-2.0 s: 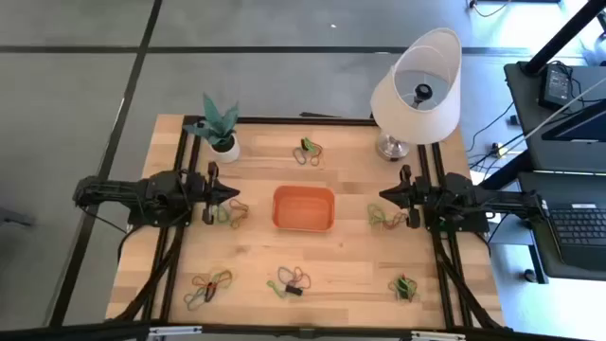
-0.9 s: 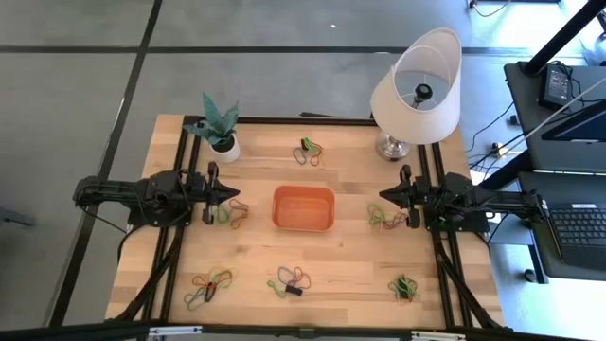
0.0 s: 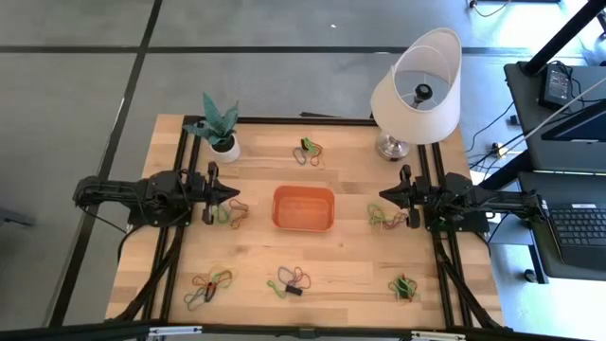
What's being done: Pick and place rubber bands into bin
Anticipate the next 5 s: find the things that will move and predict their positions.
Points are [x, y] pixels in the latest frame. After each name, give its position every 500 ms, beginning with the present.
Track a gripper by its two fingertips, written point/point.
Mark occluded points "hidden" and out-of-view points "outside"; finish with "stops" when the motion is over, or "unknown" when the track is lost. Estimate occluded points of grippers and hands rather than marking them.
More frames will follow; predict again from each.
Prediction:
robot's left gripper: [240, 193]/[240, 193] [240, 193]/[240, 193] [240, 193]/[240, 193] [240, 193]/[240, 193] [237, 190]/[237, 190] [253, 189]/[253, 189] [256, 179]/[256, 179] [229, 196]/[230, 196] [222, 216]/[223, 217] [224, 218]/[227, 225] [221, 223]/[223, 228]

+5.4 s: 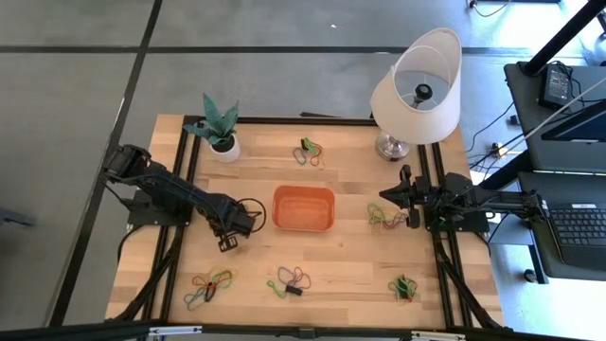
robot's left gripper: [221, 229]/[221, 229] [221, 232]/[221, 232] [232, 222]/[232, 222] [267, 202]/[267, 202] [306, 210]/[306, 210] [308, 218]/[309, 218] [308, 213]/[310, 220] [318, 210]/[319, 213] [311, 228]/[311, 228] [298, 231]/[298, 231] [263, 212]/[263, 212]
robot's right gripper: [380, 195]/[380, 194] [380, 195]/[380, 194] [380, 195]/[380, 193] [380, 195]/[380, 193] [380, 195]/[380, 194] [380, 195]/[380, 194] [380, 195]/[380, 194] [380, 195]/[380, 194] [380, 195]/[380, 194] [382, 193]/[382, 193] [362, 178]/[362, 178]

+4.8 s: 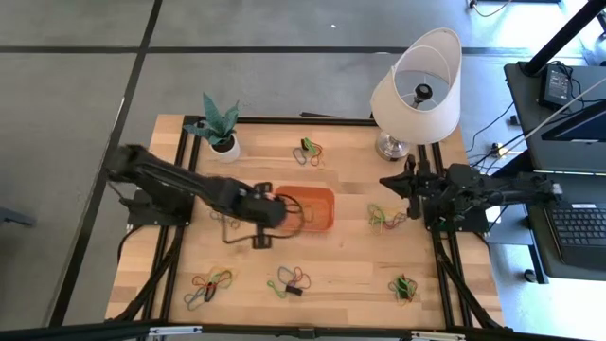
robot's left gripper: [275, 218]/[275, 219] [255, 204]/[255, 204] [252, 204]/[252, 205] [250, 212]/[250, 212] [251, 211]/[251, 211] [251, 211]/[251, 211] [251, 209]/[251, 210] stops
robot's right gripper: [378, 181]/[378, 181] [318, 175]/[318, 175] [277, 154]/[277, 154] [289, 156]/[293, 154] [293, 158]/[299, 155] [298, 160]/[302, 158] [306, 163]/[307, 163] [305, 157]/[306, 157] [308, 151]/[314, 147] [313, 158]/[321, 153] [316, 160]/[324, 155]

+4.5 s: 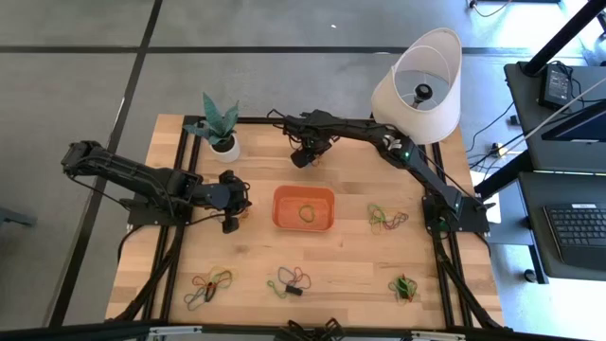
robot's right gripper: [313, 158]/[321, 153] [316, 160]/[324, 155] [320, 164]/[325, 161] [322, 165]/[322, 164] [316, 159]/[317, 159] [318, 161]/[318, 161] [318, 158]/[319, 158] [319, 138]/[319, 138] [318, 138]/[318, 138] [316, 139]/[316, 139] [305, 141]/[305, 141]

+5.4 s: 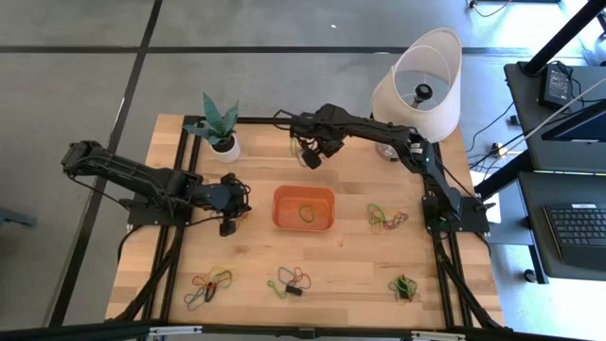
robot's right gripper: [331, 152]/[331, 152] [325, 152]/[325, 152] [326, 152]/[330, 148] [323, 154]/[330, 148] [315, 155]/[325, 147] [305, 156]/[317, 146] [306, 157]/[316, 148] [312, 152]/[323, 144] [318, 157]/[326, 152] [322, 167]/[329, 163] [316, 168]/[324, 164]

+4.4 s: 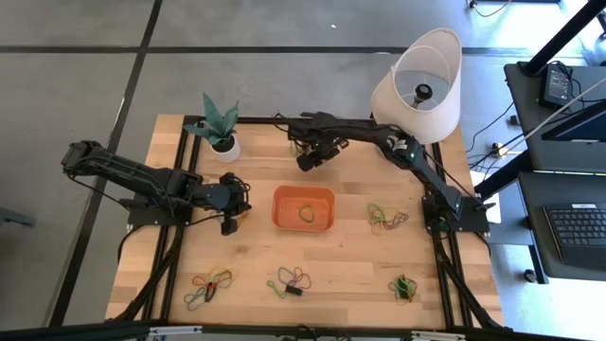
robot's right gripper: [322, 165]/[329, 161] [318, 169]/[325, 165] [311, 164]/[319, 161] [314, 171]/[321, 168] [317, 171]/[317, 171] [316, 159]/[316, 159] [321, 137]/[321, 137] [313, 160]/[313, 160] [306, 193]/[306, 193] [298, 212]/[298, 212] [303, 216]/[303, 215]

